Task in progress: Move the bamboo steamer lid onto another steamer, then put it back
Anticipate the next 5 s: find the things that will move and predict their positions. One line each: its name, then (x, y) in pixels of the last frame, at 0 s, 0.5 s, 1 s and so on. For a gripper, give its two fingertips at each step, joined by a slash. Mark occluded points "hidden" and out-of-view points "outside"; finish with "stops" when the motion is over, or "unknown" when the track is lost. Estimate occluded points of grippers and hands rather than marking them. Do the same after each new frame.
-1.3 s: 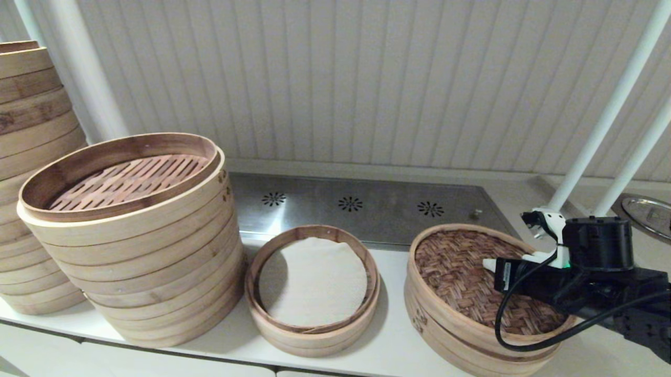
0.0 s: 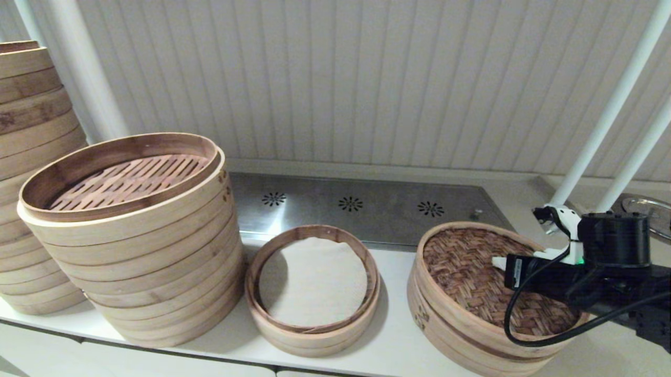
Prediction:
robot's right gripper: (500, 263)/(502, 264) (508, 272)/(510, 272) (505, 268)/(507, 268) (504, 272)/(506, 272) (500, 271)/(502, 271) (498, 269)/(500, 269) (496, 269)/(498, 269) (493, 272)/(501, 273) (491, 257)/(525, 260) (591, 267)/(593, 267) outside

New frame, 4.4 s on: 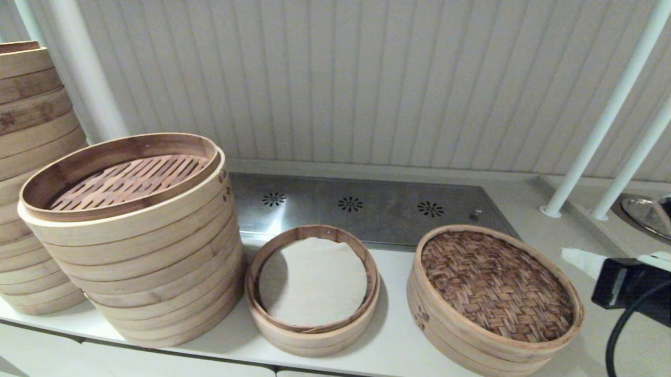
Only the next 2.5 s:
robot's right gripper: (566, 258)/(569, 258) outside outside outside stops

